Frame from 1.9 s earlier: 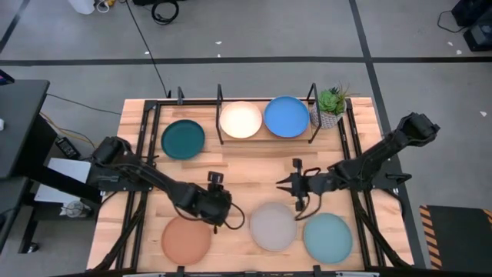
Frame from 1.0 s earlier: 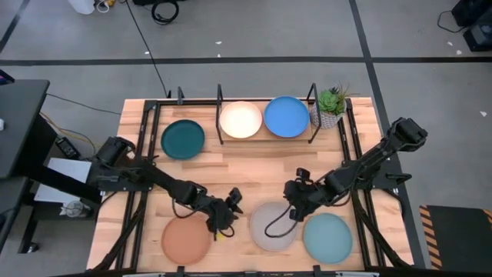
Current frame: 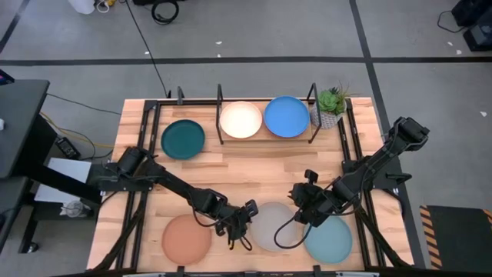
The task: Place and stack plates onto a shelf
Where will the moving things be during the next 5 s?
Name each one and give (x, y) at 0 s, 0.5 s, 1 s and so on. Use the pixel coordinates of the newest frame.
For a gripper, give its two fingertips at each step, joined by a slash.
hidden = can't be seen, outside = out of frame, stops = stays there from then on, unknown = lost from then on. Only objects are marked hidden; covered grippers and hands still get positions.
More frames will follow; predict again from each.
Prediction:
light gray plate: (273, 226) (272, 226) (272, 226) (265, 208) (255, 172) (252, 129) (244, 115) (244, 117) stops
robot's left gripper: (252, 223)/(246, 226) (253, 226)/(247, 229) (251, 225)/(247, 228) (246, 221)/(246, 221) (240, 189)/(240, 189) (247, 150)/(247, 150) (248, 132)/(248, 132) (246, 135)/(246, 135) (239, 140)/(239, 140) (239, 136)/(239, 138) (243, 133)/(243, 138)
robot's right gripper: (289, 196)/(290, 192) (288, 194)/(289, 191) (287, 195)/(288, 191) (287, 195)/(288, 191) (287, 192)/(288, 189) (286, 189)/(287, 186) (287, 181)/(288, 177) stops

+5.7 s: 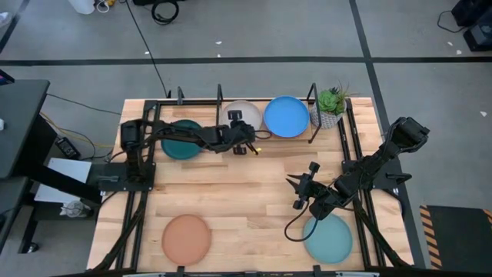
dark teal plate: (183, 139) (183, 139) (183, 139) (183, 139) (183, 139) (183, 139) (183, 138) (184, 136) (185, 136) (188, 131) (192, 125)
robot's left gripper: (246, 123)/(246, 128) (244, 160)/(243, 165) (210, 175)/(210, 180) (200, 172)/(201, 177) (193, 162)/(195, 167) (190, 152)/(194, 160) (189, 151)/(192, 158) (187, 151)/(191, 159) (190, 149)/(194, 156) (188, 153)/(190, 157) (196, 156)/(196, 156)
robot's right gripper: (286, 178)/(288, 175) (287, 178)/(288, 175) (286, 173)/(287, 170) (282, 165)/(284, 162) (271, 165)/(272, 162) (271, 168)/(272, 164) (272, 169)/(273, 166) (272, 170)/(272, 167) (272, 174)/(272, 171) stops

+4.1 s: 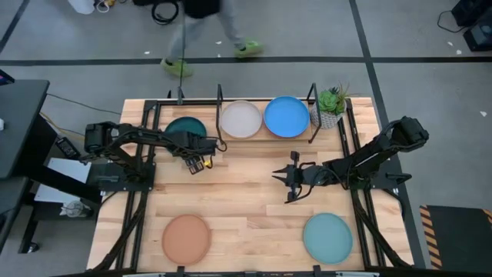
dark teal plate: (185, 136) (189, 130) (193, 124) (213, 109) (248, 119) (264, 114) (280, 110) (285, 110) (286, 113) stops
robot's left gripper: (189, 149)/(193, 156) (189, 154)/(190, 156) (198, 153)/(198, 153) (218, 134)/(218, 135) (240, 144)/(240, 144) (255, 136)/(255, 136) (270, 129)/(270, 129) (272, 130)/(272, 131) (271, 129)/(271, 130) (270, 122)/(268, 129) (242, 150)/(242, 157)
robot's right gripper: (272, 176)/(272, 172) (272, 176)/(273, 173) (272, 176)/(273, 173) (274, 174)/(275, 170) (275, 187)/(275, 183) (281, 187)/(282, 183) (285, 186)/(285, 182) (285, 187)/(286, 184) (285, 188)/(286, 184) (285, 188)/(286, 184) (282, 181)/(283, 178)

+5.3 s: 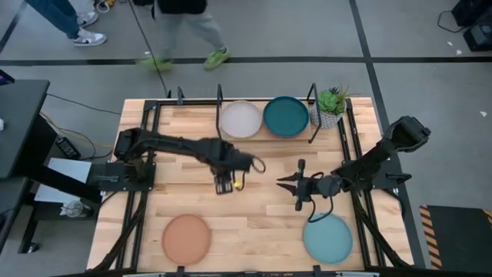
terracotta plate: (186, 239) (186, 239) (186, 239) (186, 239) (186, 239) (186, 239) (186, 239) (185, 238) (187, 238) (185, 238) (204, 217)
robot's left gripper: (223, 169)/(224, 177) (214, 198)/(217, 206) (214, 229)/(220, 235) (212, 231)/(218, 236) (212, 231)/(218, 236) (209, 251)/(215, 256) (206, 256)/(214, 259) (201, 254)/(208, 257) (200, 255)/(207, 258) (201, 256)/(201, 256) (215, 243)/(215, 243)
robot's right gripper: (277, 183)/(277, 180) (273, 183)/(273, 179) (273, 191)/(272, 187) stops

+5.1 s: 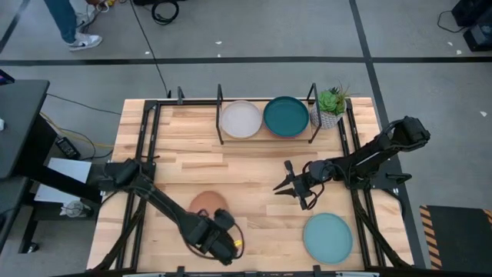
terracotta plate: (208, 213) (238, 183) (255, 148) (247, 120) (238, 116) stops
robot's left gripper: (221, 236)/(221, 236) (241, 210)/(241, 210) (248, 173)/(248, 173) (240, 143)/(240, 143) (230, 135)/(230, 135) (235, 134)/(235, 136) (236, 132)/(235, 135) (232, 130)/(232, 133) (249, 159)/(249, 161) (242, 200)/(242, 201) (240, 214)/(240, 215)
robot's right gripper: (274, 194)/(273, 190) (279, 202)/(278, 198) (283, 196)/(282, 193) (282, 193)/(281, 190) (282, 192)/(282, 188) (282, 192)/(282, 188) (282, 192)/(282, 188) (282, 194)/(282, 190) (283, 194)/(282, 191) (282, 201)/(282, 197) (298, 211)/(297, 207)

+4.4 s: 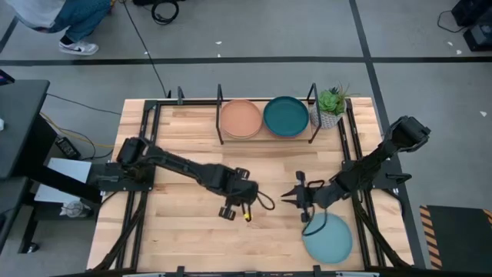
light blue plate: (327, 238) (327, 238) (327, 238) (327, 238) (327, 235) (320, 231) (311, 231) (302, 232) (294, 231) (290, 222) (286, 213)
robot's left gripper: (243, 197)/(242, 198) (242, 210)/(241, 211) (232, 221)/(232, 222) (244, 207)/(243, 208) (262, 213)/(261, 214) (262, 221)/(259, 224) (266, 224)/(262, 226) (274, 227)/(271, 229) (279, 226)/(273, 229) (276, 229)/(274, 230) (274, 230)/(272, 231)
robot's right gripper: (281, 199)/(281, 196) (294, 209)/(293, 205) (322, 224)/(320, 216) (322, 217)/(322, 208) (327, 213)/(328, 207) (326, 210)/(326, 209) (316, 208)/(316, 207) (305, 208)/(305, 208) (298, 209)/(298, 209) (294, 209)/(294, 208) (294, 206)/(294, 201)

